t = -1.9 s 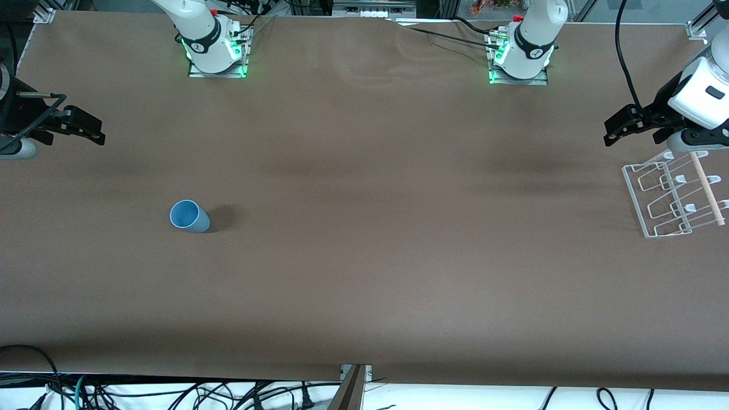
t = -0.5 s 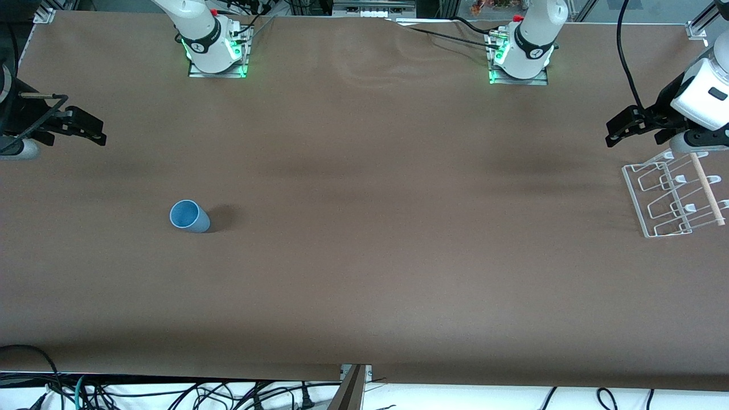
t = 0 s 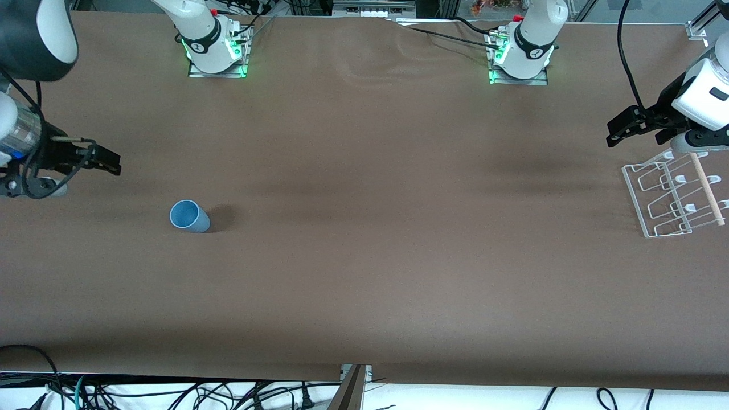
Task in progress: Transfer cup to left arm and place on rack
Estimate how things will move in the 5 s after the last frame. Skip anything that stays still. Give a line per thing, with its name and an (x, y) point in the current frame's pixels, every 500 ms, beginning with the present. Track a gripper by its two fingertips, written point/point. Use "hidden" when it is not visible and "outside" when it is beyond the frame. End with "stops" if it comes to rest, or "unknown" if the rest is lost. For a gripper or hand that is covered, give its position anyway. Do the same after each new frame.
blue plastic cup: (190, 216) (190, 216) (190, 216) (190, 216) (190, 216) (191, 217) (209, 219) (259, 215) (325, 205) (376, 197) (409, 193)
robot's left gripper: (610, 143)/(655, 140) (610, 143)/(655, 140) (611, 143)/(656, 140) (610, 143)/(655, 140) (609, 142)/(654, 139) (607, 142)/(653, 139) (607, 142)/(652, 139) (607, 142)/(652, 139) (605, 142)/(649, 140) (578, 147)/(619, 149) (544, 148)/(581, 168)
robot's right gripper: (72, 170)/(116, 170) (112, 201)/(150, 199) (139, 211)/(173, 210) (149, 208)/(181, 207) (154, 214)/(185, 212) (170, 215)/(179, 215) (179, 218)/(181, 218) (251, 218)/(253, 218) (317, 206)/(319, 205) (364, 199)/(366, 199) (395, 198)/(397, 198)

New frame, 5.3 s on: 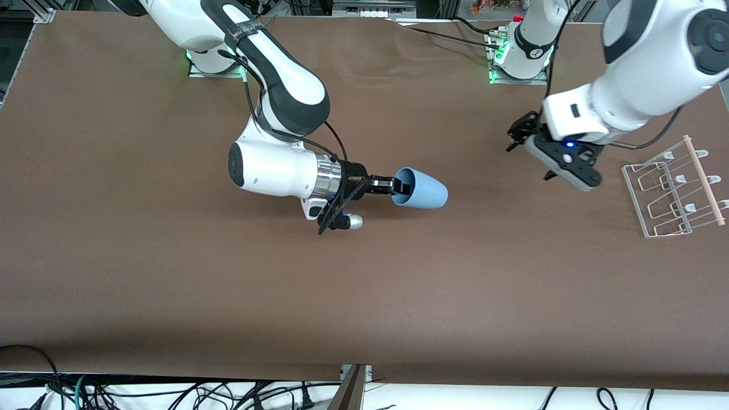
blue plastic cup: (419, 189) (426, 187) (428, 187) (428, 187) (427, 188) (426, 190) (440, 193) (492, 197) (605, 186) (659, 156) (696, 140)
robot's left gripper: (509, 150)/(543, 176) (485, 174)/(508, 210) (459, 171)/(476, 208) (445, 180)/(458, 216) (435, 180)/(448, 215) (435, 186)/(444, 212) (451, 186)/(462, 213) (503, 185)/(519, 211) (606, 163)/(628, 185) (674, 125)/(699, 142) (703, 119)/outside
robot's right gripper: (407, 190)/(408, 190) (415, 186)/(416, 186) (415, 186)/(416, 186) (414, 187)/(416, 187) (414, 187)/(416, 187) (414, 190)/(415, 190) (413, 189)/(421, 189) (381, 193)/(403, 195) (323, 200)/(350, 197) (234, 204)/(271, 198) (132, 183)/(178, 181)

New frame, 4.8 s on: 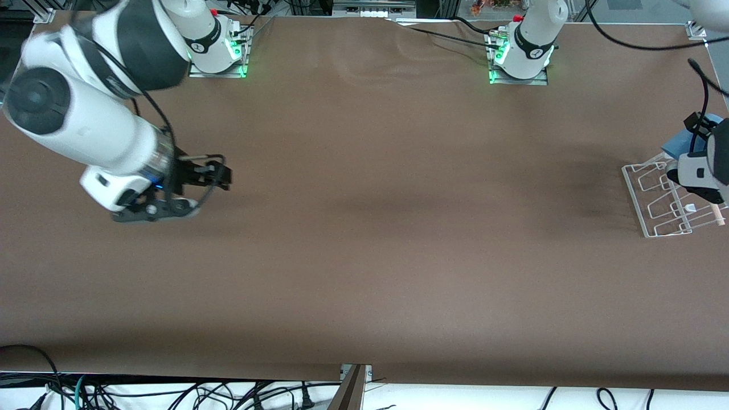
blue plastic cup: (691, 138) (702, 144) (695, 150) (684, 155) (671, 160) (658, 166) stops
robot's left gripper: (699, 116)/(726, 130) (710, 121)/outside (709, 122)/outside (700, 124)/(725, 138) (692, 124)/(715, 138) (684, 125)/(714, 143) (695, 127)/outside (717, 129)/outside (686, 122)/outside (642, 123)/(694, 130) (638, 112)/(692, 116)
robot's right gripper: (180, 190)/(222, 186) (78, 167)/(127, 170) (61, 136)/(111, 142) stops

